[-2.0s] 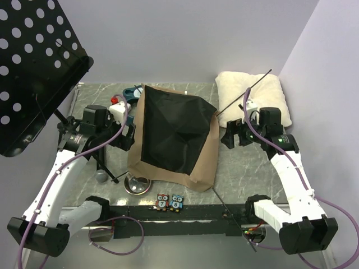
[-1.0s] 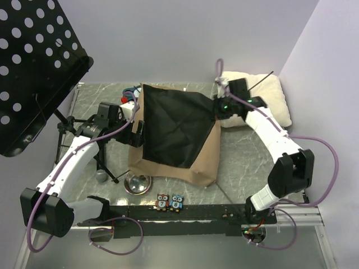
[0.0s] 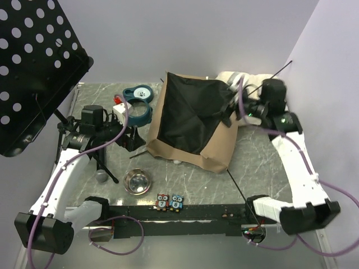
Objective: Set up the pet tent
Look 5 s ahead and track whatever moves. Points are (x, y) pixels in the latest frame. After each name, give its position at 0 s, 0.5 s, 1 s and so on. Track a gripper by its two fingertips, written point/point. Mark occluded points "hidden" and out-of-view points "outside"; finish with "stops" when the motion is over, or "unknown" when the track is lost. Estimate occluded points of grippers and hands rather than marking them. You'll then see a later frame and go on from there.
tan and black pet tent with poles: (194, 122) (194, 122) (194, 122) (193, 122) (194, 119) (202, 101) (211, 90) (220, 84) (221, 88) (220, 93) (220, 100)
robot's left gripper: (133, 131)/(145, 142) (134, 133)/(146, 143) (134, 132)/(145, 140) (133, 131)/(144, 137) (131, 127)/(143, 133) (115, 76)/(131, 94) (118, 91)/(131, 109) (153, 84)/(158, 98) (174, 82)/(174, 83) (164, 68)/(164, 68) (182, 72)/(183, 76)
robot's right gripper: (212, 115)/(224, 97) (177, 142)/(177, 122) (161, 145)/(158, 126) (158, 151)/(153, 135) (151, 126)/(151, 126) (171, 88)/(171, 88) (195, 68)/(195, 68) (206, 62)/(206, 62) (207, 68)/(207, 68) (202, 82)/(202, 82) (190, 83)/(190, 83)

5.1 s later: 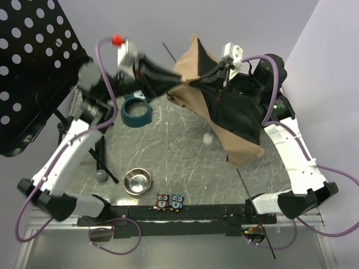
tan and black pet tent with poles: (220, 101) (217, 89) (220, 91) (215, 94) (210, 102) (209, 111) (208, 117) (207, 119) (207, 121) (206, 127) (205, 131)
robot's left gripper: (182, 78)/(182, 82) (151, 78)/(160, 98) (159, 81)/(163, 89) (165, 80)/(165, 80) (177, 83)/(177, 84) (184, 113)/(184, 114) (184, 123)/(184, 123) (186, 127)/(186, 127) (186, 130)/(186, 130) (187, 138)/(187, 138) (190, 142)/(190, 142)
robot's right gripper: (190, 83)/(190, 83) (196, 68)/(196, 68) (196, 67)/(196, 67) (195, 73)/(195, 73) (193, 85)/(193, 85) (192, 91)/(192, 91) (191, 105)/(191, 105) (192, 106)/(192, 106) (191, 108)/(191, 108) (192, 117)/(192, 117) (195, 128)/(194, 112)

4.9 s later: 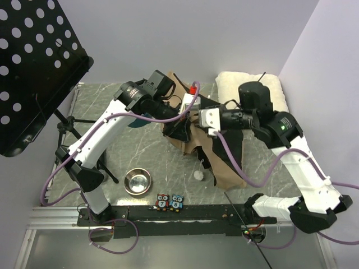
tan and black pet tent with poles: (205, 131) (204, 132) (204, 132) (204, 131) (201, 127) (198, 124) (195, 117) (183, 134) stops
robot's left gripper: (189, 142)/(189, 142) (189, 140)/(189, 140) (189, 141)/(189, 141) (189, 141)/(189, 142) (189, 144)/(189, 144) (178, 135)/(178, 135) (156, 132)/(158, 141) (127, 139)/(135, 159) (135, 125)/(144, 142) (165, 103)/(175, 119) (205, 97)/(212, 112)
robot's right gripper: (195, 126)/(194, 115) (198, 130)/(202, 107) (197, 119)/(199, 111) (196, 112)/(196, 112) (193, 117)/(193, 115) (190, 128)/(190, 114) (199, 124)/(206, 103) (211, 119)/(224, 107) (236, 108)/(248, 109) (243, 103)/(255, 103) (246, 105)/(258, 104)

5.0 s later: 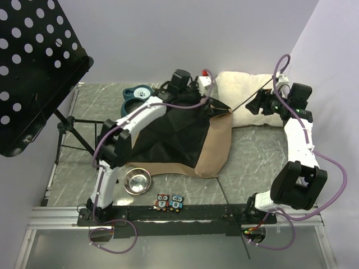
tan and black pet tent with poles: (182, 134) (182, 134) (182, 134) (182, 129) (183, 122) (181, 132) (178, 136) (176, 138) (174, 142) (162, 139) (169, 128)
robot's left gripper: (207, 98)/(214, 113) (228, 106)/(230, 117) (223, 113)/(223, 113) (225, 94)/(225, 94) (218, 76)/(218, 76) (214, 88)/(214, 88) (211, 93)/(211, 93) (209, 98)/(209, 98) (208, 99)/(208, 99) (215, 100)/(215, 100) (217, 99)/(217, 99)
robot's right gripper: (246, 105)/(258, 104) (254, 105)/(267, 105) (253, 105)/(266, 106) (260, 99)/(271, 102) (269, 79)/(282, 78) (292, 43)/(309, 41) (324, 9)/(341, 9) (330, 3)/(339, 5) (326, 13)/(326, 13) (273, 48)/(273, 48) (263, 50)/(263, 50)

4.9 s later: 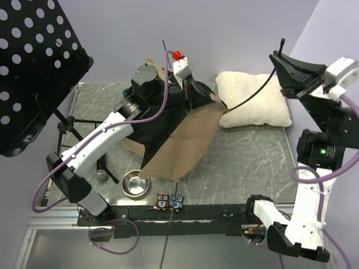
tan and black pet tent with poles: (171, 123) (165, 139) (163, 135) (155, 121) (153, 125) (153, 141) (153, 137) (152, 133) (152, 134) (152, 135) (152, 138)
robot's left gripper: (216, 100)/(216, 100) (221, 99)/(221, 99) (219, 95)/(219, 95) (215, 88)/(215, 88) (215, 92)/(215, 92) (215, 101)/(215, 101) (214, 98)/(214, 98) (213, 95)/(213, 95) (212, 97)/(212, 97) (213, 99)/(213, 99) (213, 105)/(213, 105)
robot's right gripper: (270, 50)/(270, 50) (244, 64)/(244, 64) (230, 92)/(230, 92) (224, 101)/(224, 101) (217, 105)/(217, 105) (214, 116)/(214, 116) (215, 119)/(215, 119) (212, 118)/(212, 117) (211, 118)/(211, 118) (211, 119)/(211, 119) (211, 123)/(211, 123)

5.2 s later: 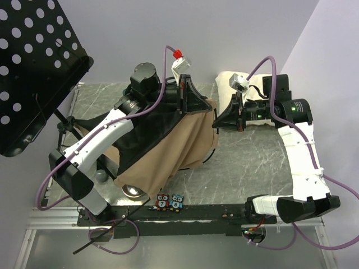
tan and black pet tent with poles: (152, 140) (154, 141) (155, 143) (159, 142) (165, 131) (161, 122) (157, 116) stops
robot's left gripper: (212, 107)/(212, 107) (213, 112)/(213, 112) (213, 120)/(213, 120) (214, 117)/(214, 117) (216, 89)/(216, 89) (196, 66)/(196, 66) (192, 63)/(192, 63) (192, 64)/(192, 64) stops
robot's right gripper: (212, 125)/(212, 125) (212, 127)/(212, 127) (213, 128)/(213, 128) (212, 135)/(214, 125) (217, 133)/(229, 116) (214, 163)/(222, 142) (202, 175)/(205, 151) (186, 175)/(185, 150) (185, 183)/(180, 157) (182, 184)/(175, 163) (180, 192)/(172, 171)

